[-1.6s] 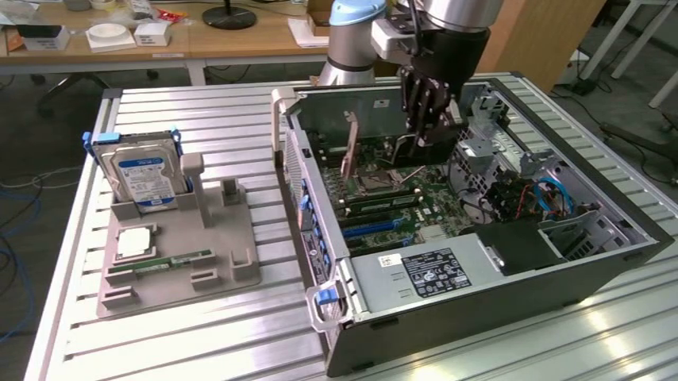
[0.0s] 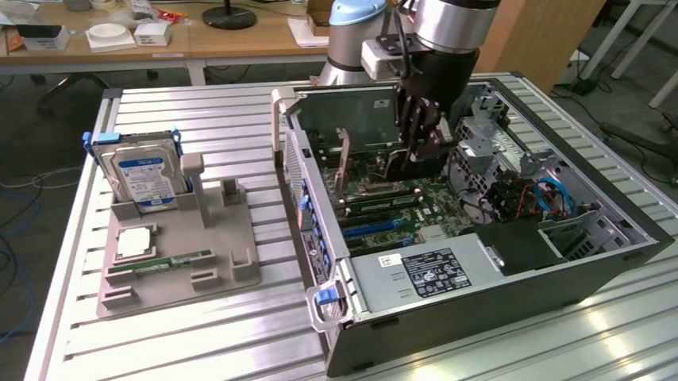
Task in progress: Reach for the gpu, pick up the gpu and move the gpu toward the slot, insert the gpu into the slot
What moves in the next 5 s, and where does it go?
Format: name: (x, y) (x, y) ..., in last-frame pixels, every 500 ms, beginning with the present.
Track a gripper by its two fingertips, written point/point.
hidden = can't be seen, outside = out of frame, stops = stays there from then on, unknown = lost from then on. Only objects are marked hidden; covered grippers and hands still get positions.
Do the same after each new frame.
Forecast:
graphics card: (393, 165) (390, 170) (388, 175) (386, 179) (385, 183) (383, 187) (382, 191) (382, 194) (380, 198) (379, 201) (378, 204)
gripper: (403, 161)/(408, 169) (401, 166)/(406, 174) (397, 169)/(401, 177) (396, 174)/(401, 182) (395, 178)/(399, 186) (393, 182)/(397, 190) (392, 185)/(396, 193) (391, 188)/(396, 197) (389, 192)/(393, 200) (387, 195)/(391, 203) (386, 198)/(390, 206)

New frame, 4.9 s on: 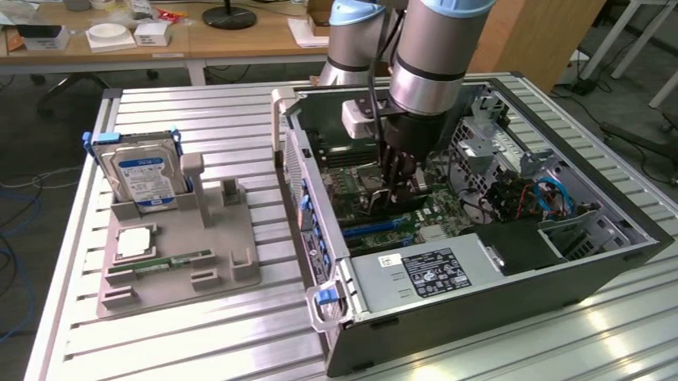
gripper: (387, 198)/(391, 206) (386, 198)/(390, 206) (386, 200)/(390, 208) (385, 202)/(388, 210) (383, 204)/(386, 212) (382, 205)/(385, 213) stops

